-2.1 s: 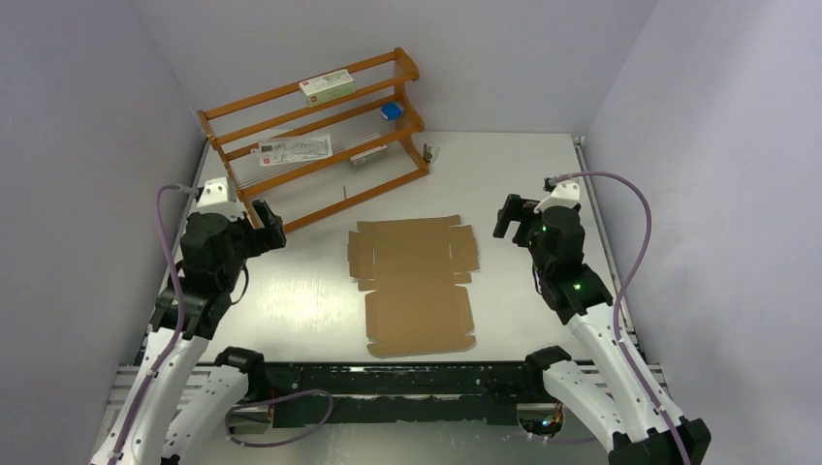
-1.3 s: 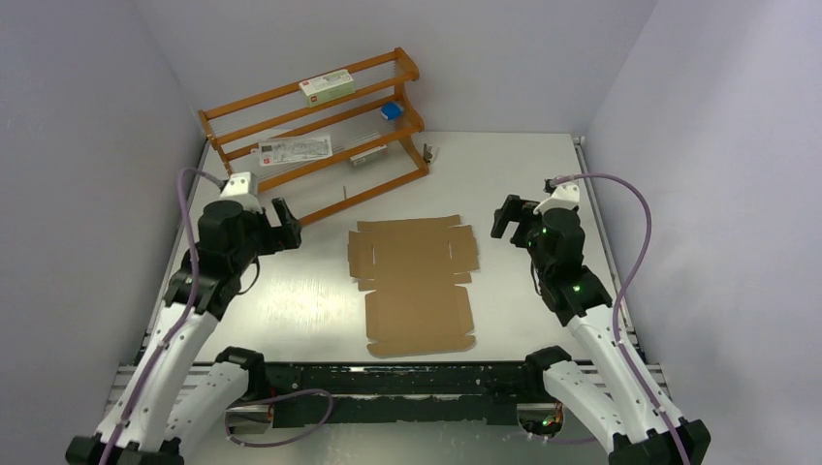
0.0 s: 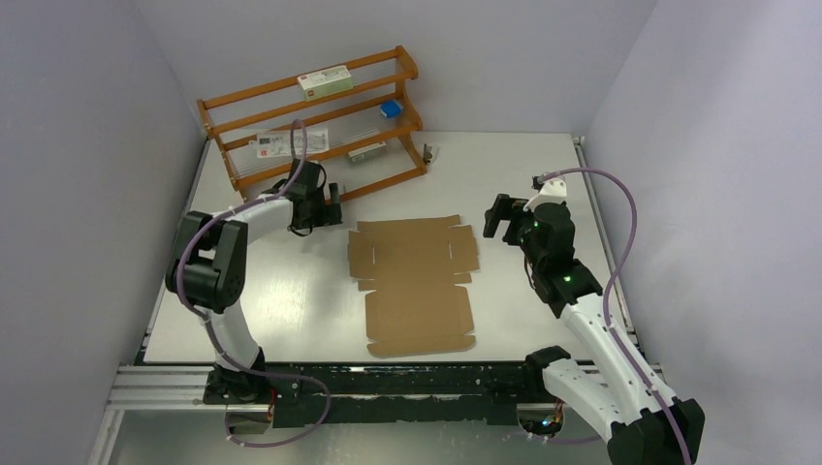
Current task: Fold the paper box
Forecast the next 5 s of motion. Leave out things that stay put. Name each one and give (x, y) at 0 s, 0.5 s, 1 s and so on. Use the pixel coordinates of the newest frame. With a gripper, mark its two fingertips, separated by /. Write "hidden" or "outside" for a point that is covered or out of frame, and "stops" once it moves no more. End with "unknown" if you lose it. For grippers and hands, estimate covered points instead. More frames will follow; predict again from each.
robot's left gripper: (306, 226)/(338, 221) (304, 206)/(335, 201) (316, 233)/(346, 228) (334, 245)/(353, 240) (342, 218)/(358, 214) (356, 221)/(367, 218) (361, 224)/(369, 222) (367, 227)/(371, 226) (382, 219)/(384, 219) (367, 212)/(378, 212) (324, 242)/(349, 239)
robot's right gripper: (488, 211)/(526, 215) (481, 216)/(518, 218) (473, 226)/(507, 231) (466, 227)/(493, 233) (452, 210)/(472, 216) (451, 206)/(466, 211) (449, 216)/(455, 218) (452, 219)/(452, 219) (450, 217)/(450, 217) (443, 205)/(453, 206) (459, 219)/(482, 226)

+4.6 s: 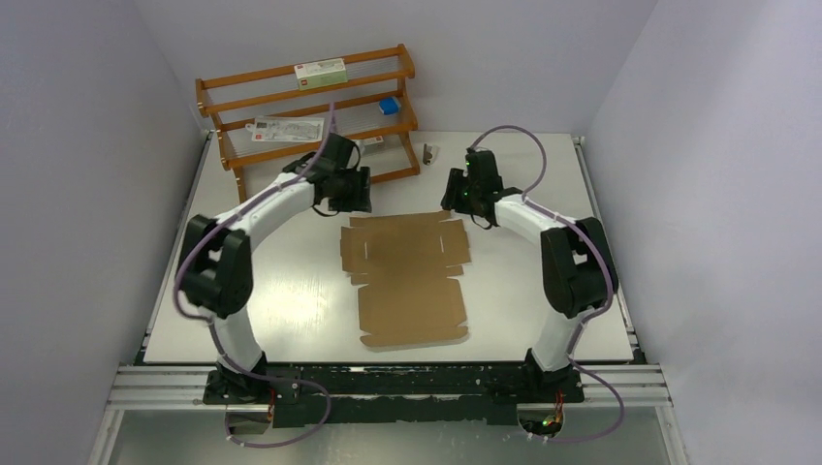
robot's left gripper: (352, 209)/(371, 209) (321, 256)/(347, 253) (329, 283)/(352, 274) (340, 282)/(358, 274) (349, 284)/(362, 279) (343, 283)/(358, 277) (347, 279)/(360, 274) (352, 273)/(358, 270) stops
robot's right gripper: (443, 203)/(459, 205) (462, 228)/(486, 236) (455, 256)/(476, 266) (451, 259)/(467, 268) (452, 263)/(459, 267) (454, 260)/(464, 265) (450, 263)/(460, 267) (450, 261)/(459, 265) (445, 265)/(452, 268) (441, 261)/(445, 262) (433, 257)/(439, 258)

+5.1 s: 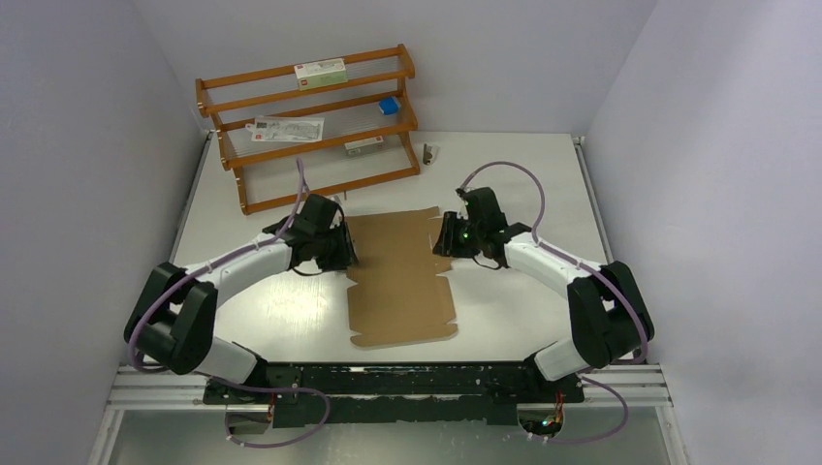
robot's left gripper: (348, 266)/(359, 263) (304, 240)/(327, 233) (320, 247)/(338, 240) (334, 245)/(337, 244) (344, 238)/(345, 238) (352, 239)/(353, 239) (348, 231)/(350, 231) (350, 218)/(352, 219) (357, 213)/(358, 214) stops
robot's right gripper: (434, 250)/(445, 251) (457, 226)/(475, 230) (446, 232)/(460, 237) (447, 236)/(449, 236) (443, 235)/(443, 235) (433, 232)/(433, 232) (440, 230)/(448, 229) (420, 184)/(444, 177) (405, 204)/(420, 196) (404, 207)/(408, 203) (408, 211)/(408, 211)

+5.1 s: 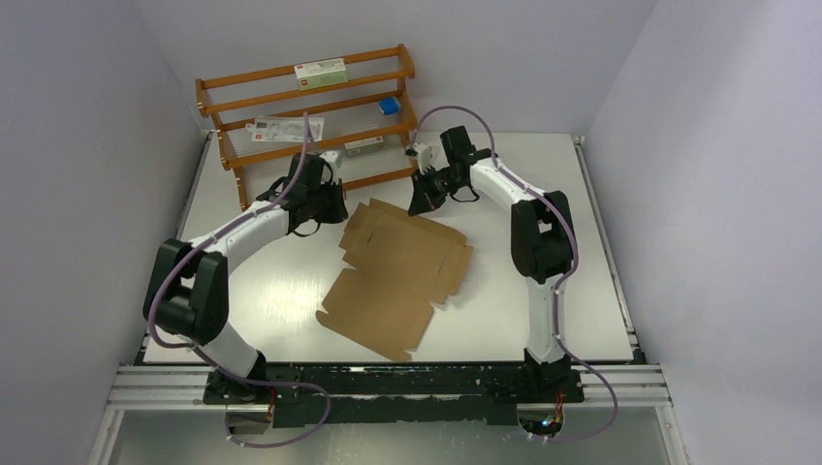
brown cardboard box blank: (394, 275) (391, 274) (388, 273) (385, 272) (384, 272) (386, 267) (391, 257) (396, 253) stops
robot's left gripper: (346, 215)/(348, 215) (352, 231)/(356, 230) (348, 233)/(356, 232) (333, 245)/(350, 242) (338, 254)/(351, 252) (340, 237)/(355, 236) (325, 206)/(345, 206) (337, 203)/(354, 203) (335, 191)/(352, 192) (339, 172)/(352, 169) (356, 183)/(367, 180)
robot's right gripper: (409, 214)/(409, 214) (400, 218)/(400, 218) (400, 212)/(400, 212) (399, 209)/(399, 209) (397, 210)/(397, 210) (397, 205)/(397, 205) (397, 193)/(397, 193) stops

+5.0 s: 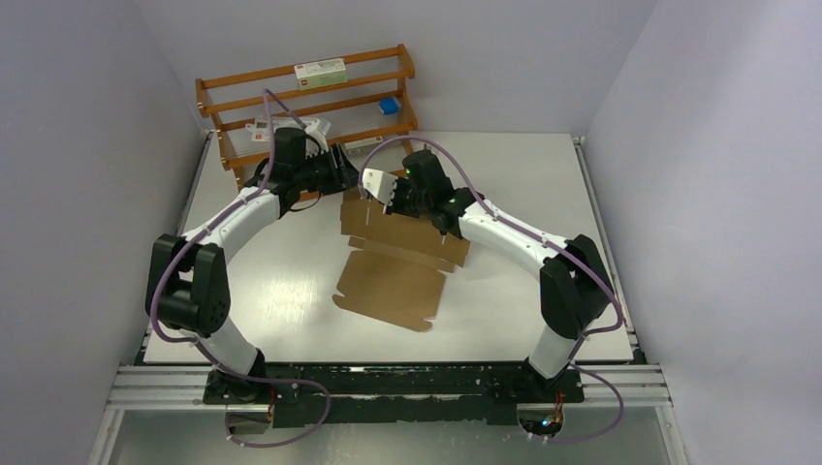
robot's left gripper: (356, 184)/(367, 181) (364, 190)/(375, 187) (353, 197)/(367, 195) (341, 193)/(359, 191) (350, 188)/(364, 179) (351, 200)/(365, 190) (355, 196)/(365, 186) (355, 193)/(361, 187) (349, 198)/(359, 192) (315, 190)/(335, 189) (326, 199)/(342, 204)

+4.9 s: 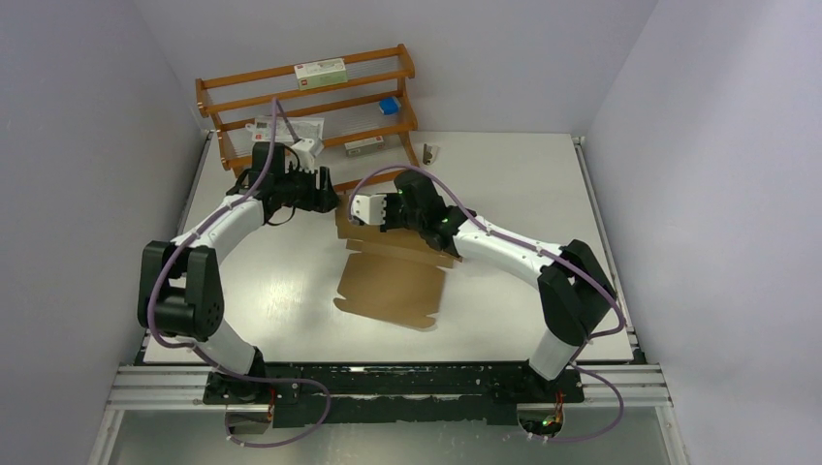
brown cardboard box blank: (396, 257) (396, 256) (398, 240) (401, 246) (404, 254) (406, 257) stops
robot's left gripper: (323, 198)/(341, 202) (341, 204)/(344, 206) (349, 192)/(350, 192) (355, 205)/(355, 205) (356, 217)/(357, 217) (357, 219)/(360, 219) (363, 226)/(370, 227) (343, 210)/(363, 215) (334, 199)/(352, 206) (346, 198)/(358, 207) (355, 205)/(356, 205)
robot's right gripper: (388, 201)/(388, 201) (387, 200)/(387, 200) (389, 183)/(389, 183) (390, 193)/(390, 193) (391, 205)/(391, 205) (392, 206)/(392, 206) (397, 210)/(397, 210) stops

